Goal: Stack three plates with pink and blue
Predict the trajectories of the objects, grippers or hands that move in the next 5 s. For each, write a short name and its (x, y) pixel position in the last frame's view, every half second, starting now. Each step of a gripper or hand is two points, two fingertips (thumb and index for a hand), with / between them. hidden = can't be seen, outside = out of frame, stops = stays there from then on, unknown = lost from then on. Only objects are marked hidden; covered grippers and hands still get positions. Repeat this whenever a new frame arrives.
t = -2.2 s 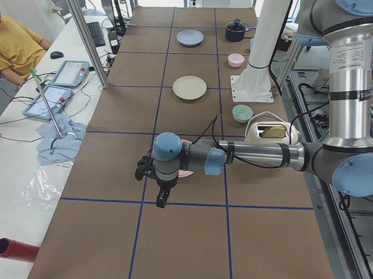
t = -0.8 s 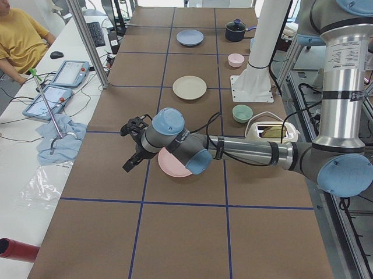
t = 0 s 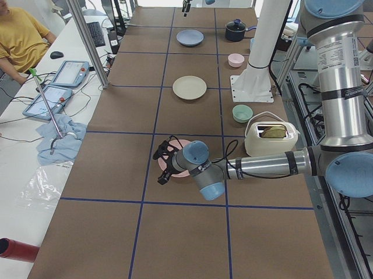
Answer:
pink plate: (179, 158) (179, 158) (181, 155) (186, 149) (179, 120) (177, 94) (188, 84) stops
robot's left gripper: (161, 179)/(171, 165) (171, 184)/(178, 169) (176, 177)/(178, 172) (178, 163)/(179, 162) (171, 129)/(171, 128) (175, 98)/(176, 98) (186, 94)/(186, 93) (187, 96)/(187, 93) (173, 102)/(178, 93) (163, 113)/(173, 104) (163, 113)/(173, 104)
robot's right gripper: (186, 18)/(184, 14) (187, 18)/(185, 14) (187, 18)/(185, 14) (187, 18)/(185, 14) (187, 18)/(185, 14) (187, 18)/(185, 14) (187, 18)/(185, 14) (187, 18)/(185, 14) (188, 19)/(186, 15) (193, 21)/(192, 17) (193, 29)/(193, 25)

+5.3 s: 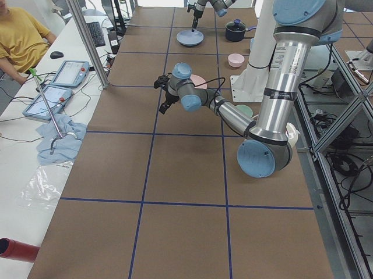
blue plate: (190, 38) (189, 39) (188, 41) (182, 44) (177, 50) (182, 74) (187, 81) (189, 85) stops
hand on the left: (27, 78)/(29, 83) (32, 57)/(36, 60) (37, 37)/(43, 38) (38, 34)/(44, 36) (36, 36)/(43, 38) (33, 34)/(39, 36) (34, 36)/(39, 38) stops
hand on the right: outside outside (37, 21)/(40, 16) (36, 25)/(36, 24) (35, 30)/(32, 34) (30, 31)/(26, 33) (32, 30)/(28, 33) (33, 30)/(31, 33) (36, 32)/(34, 35) (39, 33)/(37, 37) (41, 34)/(39, 39)
robot's left gripper: (163, 113)/(173, 104) (163, 113)/(173, 103) (163, 113)/(173, 103) (163, 113)/(173, 103) (164, 113)/(173, 103) (164, 113)/(173, 103) (164, 113)/(173, 104) (164, 113)/(173, 104) (163, 115)/(172, 105) (158, 122)/(167, 112) (152, 141)/(161, 129)
robot's right gripper: (193, 33)/(194, 29) (193, 34)/(193, 32) (190, 34)/(190, 33) (180, 36)/(180, 36) (178, 54)/(178, 54) (184, 66)/(184, 65) (187, 70)/(187, 70) (183, 69)/(185, 64) (173, 47)/(173, 41) (175, 21)/(172, 15) (191, 13)/(188, 9)

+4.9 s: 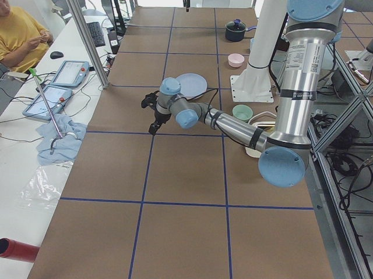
robot's left gripper: (154, 132)/(164, 122) (139, 175)/(151, 160) (144, 205)/(155, 186) (148, 211)/(158, 191) (156, 204)/(164, 184) (160, 206)/(168, 186) stops
robot's right gripper: (187, 13)/(184, 9) (194, 13)/(191, 8) (193, 8)/(191, 3) (193, 5)/outside stops

